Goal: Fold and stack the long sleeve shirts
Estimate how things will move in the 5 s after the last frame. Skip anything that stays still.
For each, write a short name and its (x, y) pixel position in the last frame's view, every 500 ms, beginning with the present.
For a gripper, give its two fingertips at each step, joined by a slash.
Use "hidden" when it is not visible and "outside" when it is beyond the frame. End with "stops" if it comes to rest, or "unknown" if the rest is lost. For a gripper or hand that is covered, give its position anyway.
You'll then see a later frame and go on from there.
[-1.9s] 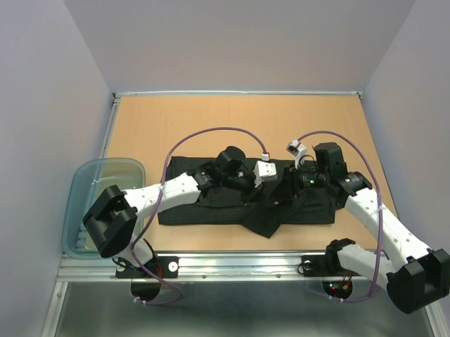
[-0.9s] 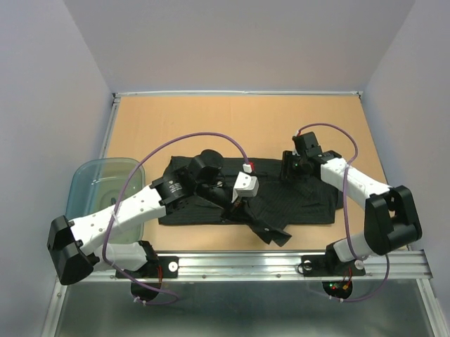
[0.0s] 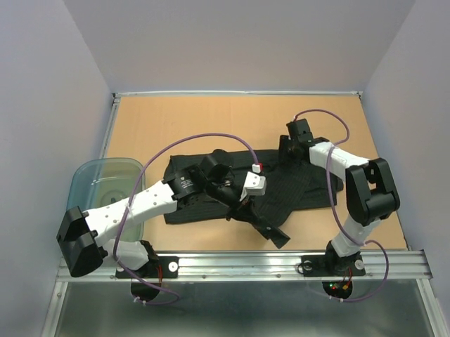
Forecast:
robot's left gripper: (261, 223)/(261, 223) (261, 229)/(261, 229) (265, 221)/(265, 221) (243, 158)/(243, 158) (209, 156)/(209, 156) (193, 174)/(193, 174) (186, 191)/(188, 188) (180, 188)/(193, 177) (185, 179)/(197, 176) (191, 179)/(191, 179) (186, 167)/(186, 167)
robot's right gripper: (280, 161)/(292, 162) (285, 149)/(299, 151) (288, 148)/(302, 150) (294, 149)/(308, 152) (292, 155)/(306, 157) (286, 161)/(299, 163) stops

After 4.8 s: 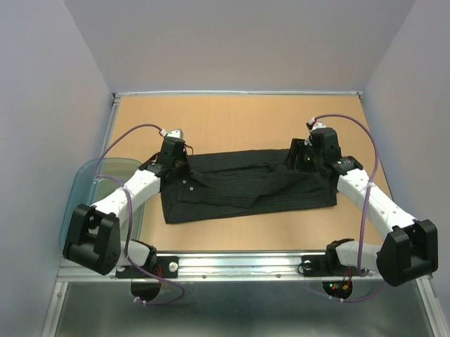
robot's left gripper: (189, 171)/(189, 171) (182, 165)/(182, 165) (181, 166)/(181, 166) (179, 162)/(179, 162) (192, 156)/(205, 154) (260, 183)/(264, 186) (260, 200)/(260, 200) (264, 180)/(266, 181) (269, 190)/(269, 190) (266, 197)/(266, 197) (260, 189)/(265, 192)
robot's right gripper: (285, 162)/(299, 163) (286, 162)/(299, 163) (286, 167)/(300, 169) (280, 167)/(293, 170) (272, 165)/(283, 168) (272, 173)/(279, 178) (289, 164)/(294, 171) (286, 156)/(291, 161) (282, 160)/(287, 166) (304, 151)/(307, 156) (304, 134)/(309, 137)

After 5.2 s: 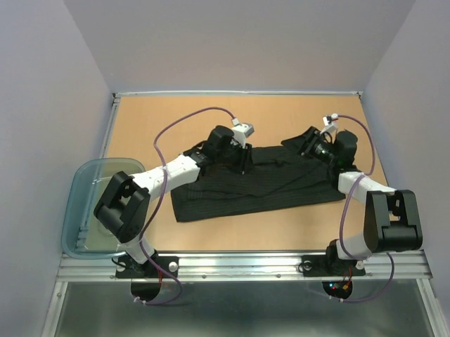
robot's left gripper: (249, 167)/(255, 169) (221, 169)/(227, 170) (202, 150)/(219, 150) (197, 157)/(214, 159) (192, 161)/(210, 164) (194, 164)/(207, 166) (195, 168)/(207, 169) (205, 194)/(218, 195) (227, 181)/(244, 189) (229, 186)/(244, 191) (231, 195)/(243, 199)
robot's right gripper: (282, 141)/(287, 144) (266, 176)/(272, 181) (291, 158)/(301, 164) (302, 174)/(313, 179) (296, 171)/(307, 174) (295, 170)/(306, 173) (295, 177)/(306, 181) (289, 141)/(300, 144) (295, 127)/(307, 131) (293, 148)/(305, 152) (293, 154)/(304, 158)

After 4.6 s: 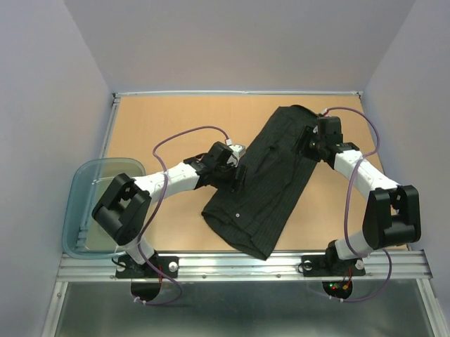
robot's left gripper: (229, 187)/(244, 193) (231, 196)/(243, 200) (236, 200)/(238, 201) (236, 200)/(238, 200) (239, 203)/(240, 204) stops
robot's right gripper: (293, 149)/(304, 153) (292, 154)/(304, 158) (292, 154)/(303, 158) (286, 136)/(295, 139) (283, 129)/(289, 130) (285, 134)/(289, 135) (286, 134)/(291, 135) (281, 133)/(286, 133) (287, 133)/(291, 134) (290, 134)/(290, 134) (283, 133)/(288, 134)

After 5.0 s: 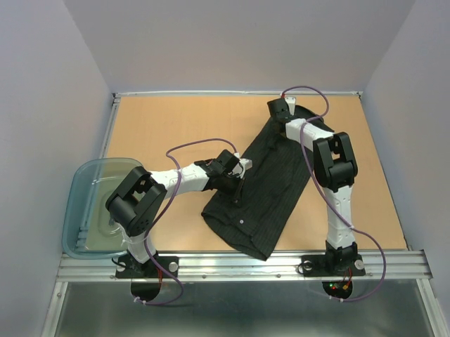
robot's left gripper: (239, 205)/(241, 206) (239, 205)/(241, 206) (240, 205)/(241, 206) (239, 205)/(241, 205) (241, 197)/(243, 198) (245, 197)/(247, 198) (240, 196)/(243, 197) (237, 195)/(239, 196) stops
robot's right gripper: (283, 133)/(288, 134) (289, 133)/(292, 133) (292, 133)/(292, 133) (291, 129)/(291, 129) (293, 124)/(293, 124) (294, 121)/(294, 121) (289, 121)/(289, 121) (286, 125)/(296, 127) (290, 126)/(298, 127) (294, 129)/(295, 129) (294, 123)/(294, 123)

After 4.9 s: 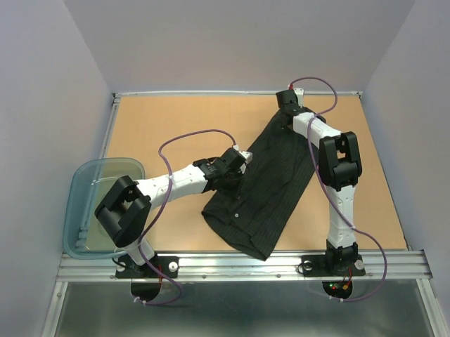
dark pinstriped long sleeve shirt: (266, 180) (266, 180) (266, 181) (267, 181) (268, 182) (267, 184) (266, 185) (266, 185) (266, 185) (266, 181) (260, 170)
robot's left gripper: (237, 197)/(239, 197) (235, 199)/(237, 200) (223, 197)/(239, 201) (250, 189)/(255, 191) (247, 214)/(248, 215) (245, 216)/(251, 220) (244, 201)/(254, 210) (235, 197)/(246, 203) (226, 193)/(237, 197) stops
robot's right gripper: (295, 125)/(295, 125) (290, 124)/(290, 124) (284, 121)/(295, 122) (280, 124)/(287, 127) (284, 136)/(287, 139) (276, 119)/(281, 122) (287, 114)/(295, 117) (285, 160)/(292, 165) (290, 150)/(299, 153) (289, 155)/(293, 155) (267, 135)/(273, 134)

